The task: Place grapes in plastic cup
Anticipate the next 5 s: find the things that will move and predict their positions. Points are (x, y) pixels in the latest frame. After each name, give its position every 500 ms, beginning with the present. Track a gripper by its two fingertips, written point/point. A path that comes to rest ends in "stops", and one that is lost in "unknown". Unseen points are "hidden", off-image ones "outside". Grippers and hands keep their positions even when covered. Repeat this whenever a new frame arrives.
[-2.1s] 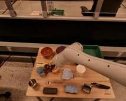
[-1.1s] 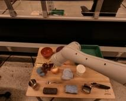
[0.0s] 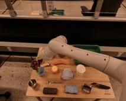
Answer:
bunch of dark red grapes: (36, 65) (36, 65) (37, 65) (38, 65) (39, 64) (40, 65) (38, 65) (37, 66) (37, 68) (38, 67) (39, 65)
robot's right gripper: (38, 61)/(38, 61) (39, 62)/(38, 62) (39, 62)/(38, 62) (40, 61)/(39, 61) (41, 61)/(40, 61) (41, 62)/(41, 61) (40, 62)/(39, 62) (38, 63)/(37, 62) (38, 64)/(37, 63) (39, 63)/(38, 63) (40, 61)/(39, 61)

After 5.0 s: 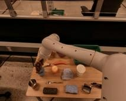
bunch of dark red grapes: (39, 65) (40, 66) (40, 67) (38, 68) (35, 68) (35, 68) (35, 68) (36, 68) (41, 69) (44, 69) (41, 69)
blue plastic cup: (41, 72) (41, 72) (41, 72) (41, 72) (41, 72) (41, 72) (41, 72) (41, 72) (42, 73) (43, 74) (41, 74)
robot's right gripper: (40, 61)/(39, 61) (41, 62)/(40, 62) (41, 63)/(40, 63) (38, 63)/(38, 63) (36, 64)/(35, 64) (36, 64)/(35, 64) (35, 64)/(34, 64) (35, 64)/(34, 64) (41, 65)/(40, 65) (46, 65)/(45, 65) (42, 64)/(41, 64)

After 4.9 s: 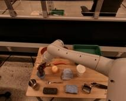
bunch of dark red grapes: (42, 68) (40, 70) (38, 72) (37, 74) (36, 76) (41, 72) (43, 70) (42, 71) (41, 71) (40, 72) (39, 73)
robot's right gripper: (42, 64)/(42, 64) (41, 65)/(40, 65) (39, 68)/(38, 68) (40, 67)/(39, 67) (35, 72)/(34, 72) (39, 68)/(39, 68) (44, 66)/(43, 66) (43, 66)/(43, 66) (41, 66)/(40, 66) (39, 67)/(38, 67) (38, 69)/(37, 69)

